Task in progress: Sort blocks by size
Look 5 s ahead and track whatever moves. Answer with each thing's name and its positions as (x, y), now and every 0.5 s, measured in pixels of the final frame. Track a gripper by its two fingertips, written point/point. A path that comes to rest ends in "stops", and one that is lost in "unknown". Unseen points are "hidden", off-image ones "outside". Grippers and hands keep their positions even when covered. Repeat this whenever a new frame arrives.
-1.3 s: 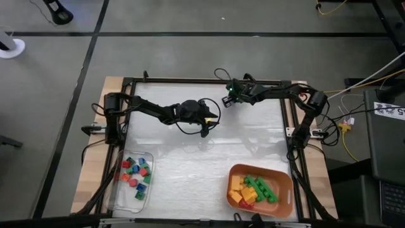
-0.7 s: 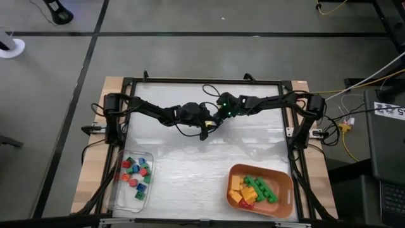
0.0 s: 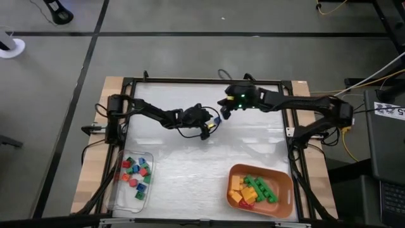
robot's left gripper: (213, 117)/(215, 125) (216, 114)/(219, 121) (220, 115)/(222, 123) (225, 115)/(227, 123) (225, 117)/(228, 124) (224, 118)/(226, 124) (228, 118)/(229, 121) (206, 125)/(207, 130) (150, 161)/(151, 166) (134, 165)/(138, 172) (134, 162)/(136, 169)
robot's right gripper: (218, 104)/(218, 104) (226, 100)/(226, 100) (242, 99)/(242, 99) (258, 100)/(258, 100) (256, 101)/(256, 101) (257, 106)/(257, 106) (266, 111)/(266, 111) (260, 127)/(260, 127) (255, 131)/(255, 131) stops

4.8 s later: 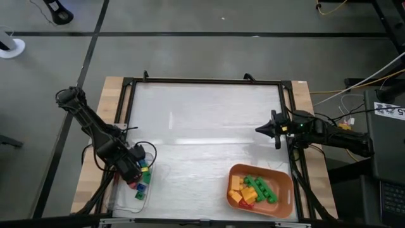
robot's left gripper: (134, 163)/(137, 171) (138, 160)/(139, 168) (159, 146)/(155, 156) (142, 132)/(138, 140) (150, 132)/(148, 141) (158, 128)/(157, 137) stops
robot's right gripper: (255, 131)/(255, 131) (255, 128)/(255, 128) (255, 128)/(255, 128) (255, 128)/(255, 128) (256, 127)/(256, 127) (256, 126)/(256, 126) (252, 129)/(252, 129) (250, 126)/(250, 126) stops

